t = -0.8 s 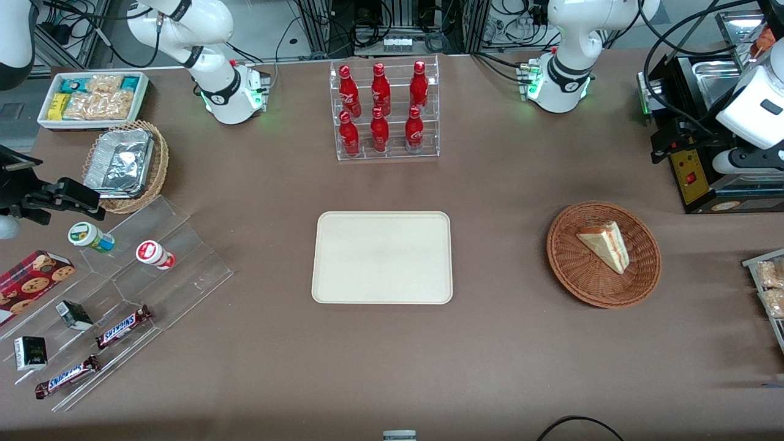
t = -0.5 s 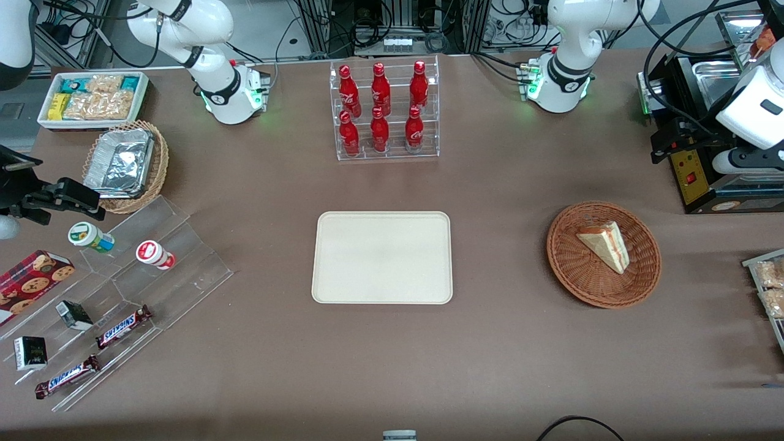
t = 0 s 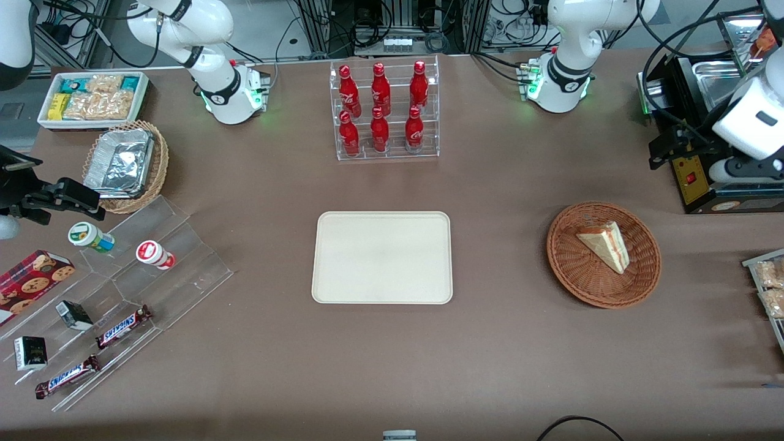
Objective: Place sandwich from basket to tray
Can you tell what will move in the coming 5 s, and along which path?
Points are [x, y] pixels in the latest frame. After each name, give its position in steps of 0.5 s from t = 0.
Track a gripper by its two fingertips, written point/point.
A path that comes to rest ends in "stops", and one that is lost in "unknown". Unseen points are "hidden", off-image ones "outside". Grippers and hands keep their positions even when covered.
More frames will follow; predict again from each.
triangular sandwich: [606, 245] [606, 245] [606, 245] [606, 245] [606, 245] [606, 246] [606, 248] [574, 250] [509, 252] [452, 255] [424, 255]
gripper: [653, 166]/[706, 165] [649, 206]/[693, 194] [627, 241]/[660, 221] [618, 251]/[638, 227] [606, 253]/[624, 229] [597, 253]/[615, 232] [600, 249]/[608, 239] [581, 248]/[590, 242] [513, 242]/[523, 240] [440, 242]/[450, 242] [418, 248]/[428, 248]

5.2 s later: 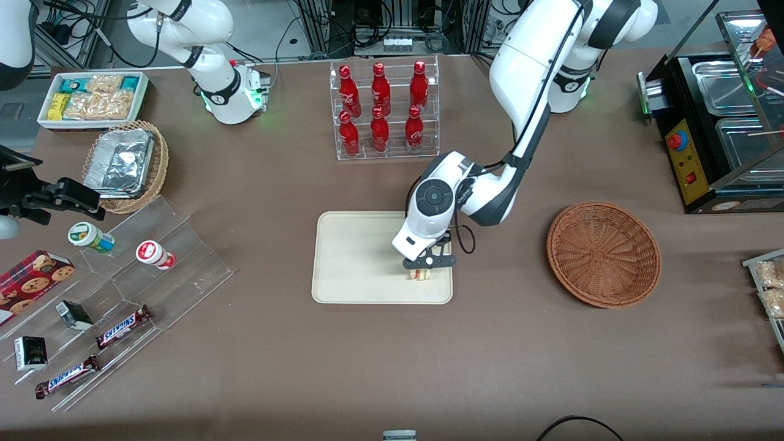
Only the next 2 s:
gripper: [415, 248]/[426, 247] [403, 250]/[433, 248] [452, 257]/[489, 248] [556, 239]/[598, 229] [646, 185]/[692, 173]

